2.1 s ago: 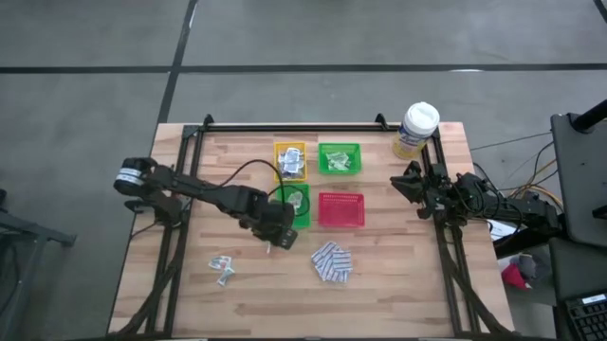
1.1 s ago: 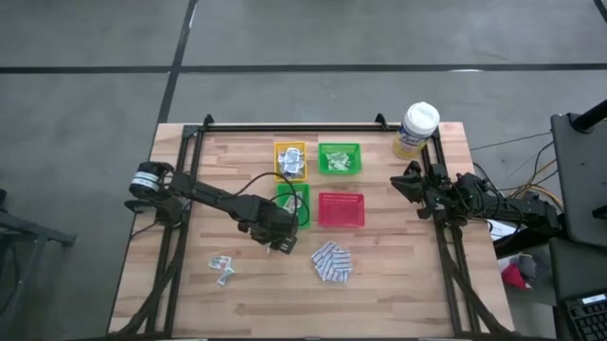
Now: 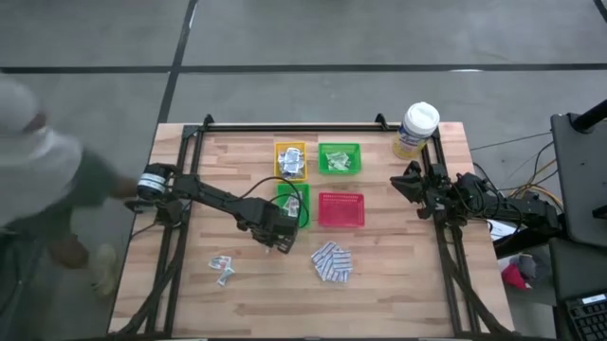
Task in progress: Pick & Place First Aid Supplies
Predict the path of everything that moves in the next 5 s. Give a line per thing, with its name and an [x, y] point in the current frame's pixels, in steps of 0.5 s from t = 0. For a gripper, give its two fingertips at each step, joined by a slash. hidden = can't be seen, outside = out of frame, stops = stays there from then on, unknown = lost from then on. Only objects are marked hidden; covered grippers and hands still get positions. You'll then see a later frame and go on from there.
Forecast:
white ointment packet: [268, 246] hidden [299, 203] hidden hidden hidden hidden hidden hidden [295, 200] [295, 200]
robot's left gripper: [272, 241]/[272, 241] [275, 241]/[275, 241] [296, 184]/[296, 184] [294, 186]/[294, 186] [294, 197]/[294, 197] [294, 201]/[294, 201] [292, 201]/[296, 203] [287, 191]/[294, 193] [263, 212]/[269, 214] [233, 245]/[240, 248] [226, 267]/[234, 272]

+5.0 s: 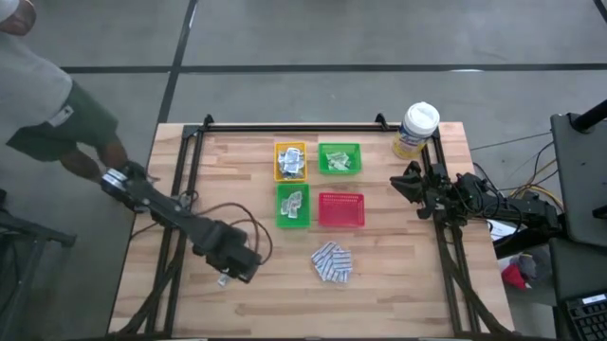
robot's left gripper: [226, 267]/[234, 272] [227, 279]/[235, 284] [230, 276]/[237, 281] [229, 276]/[236, 281] [232, 278]/[237, 282] [235, 280]/[235, 280] [241, 279]/[241, 279] [274, 233]/[274, 233] [278, 183]/[278, 183] [297, 180]/[297, 180] [301, 192]/[301, 192]

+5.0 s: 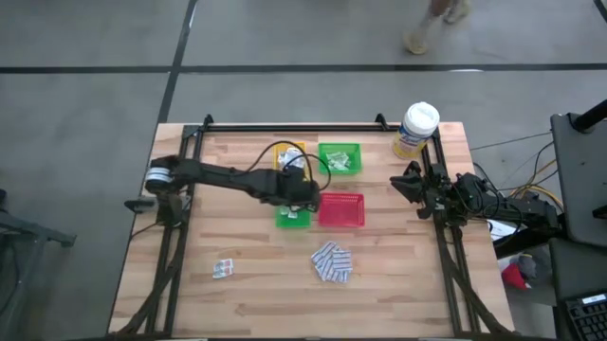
robot's left gripper: [301, 192]/[301, 192] [294, 198]/[294, 198] [292, 200]/[292, 200] [292, 199]/[295, 200] [292, 189]/[298, 193] [270, 192]/[275, 195] [260, 220]/[265, 223] [241, 240]/[248, 243] [229, 245]/[235, 249] [218, 253]/[222, 258] [221, 257]/[225, 262]
robot's right gripper: [391, 182]/[390, 179] [391, 182]/[390, 179] [391, 182]/[390, 179] [391, 182]/[390, 179] [391, 182]/[390, 179] [386, 186]/[385, 183] [382, 191]/[382, 188] [383, 198]/[384, 194] stops

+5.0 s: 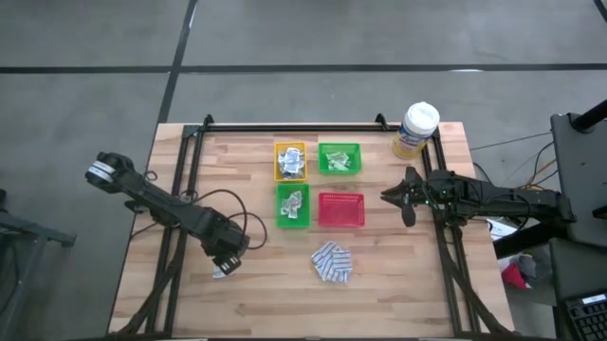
robot's left gripper: [221, 257]/[225, 262] [218, 258]/[222, 263] [217, 260]/[221, 265] [216, 261]/[219, 265] [216, 259]/[216, 259] [239, 243]/[239, 243] [279, 230]/[279, 230] [287, 206]/[287, 206] [289, 206]/[289, 206] [292, 206]/[292, 206] [292, 210]/[292, 210]

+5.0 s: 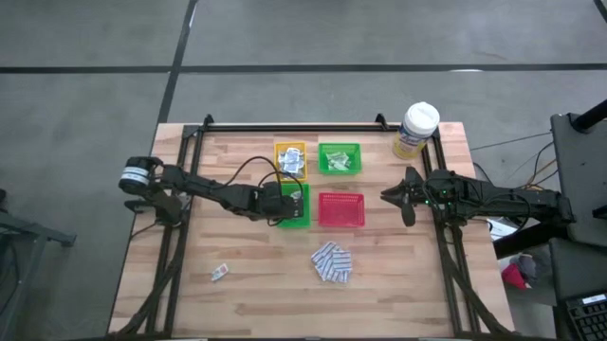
robot's left gripper: [292, 210]/[292, 210] [291, 210]/[293, 210] [289, 219]/[294, 221] [260, 262]/[263, 265] [222, 272]/[226, 277] [210, 270]/[214, 275] [210, 272]/[215, 276] [210, 272]/[215, 276] [212, 273]/[217, 277] stops

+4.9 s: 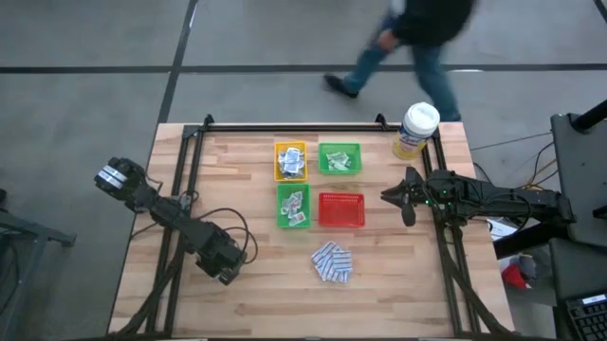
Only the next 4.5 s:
white ointment packet: [218, 273] hidden hidden [283, 224] [291, 194] [294, 183] hidden hidden hidden hidden
robot's left gripper: [213, 277]/[214, 278] [219, 274]/[219, 274] [255, 259]/[255, 259] [285, 219]/[285, 219] [293, 185]/[293, 185] [291, 183]/[291, 183] [290, 181]/[290, 181] [287, 189]/[287, 189] [289, 201]/[289, 201] [290, 203]/[290, 203]

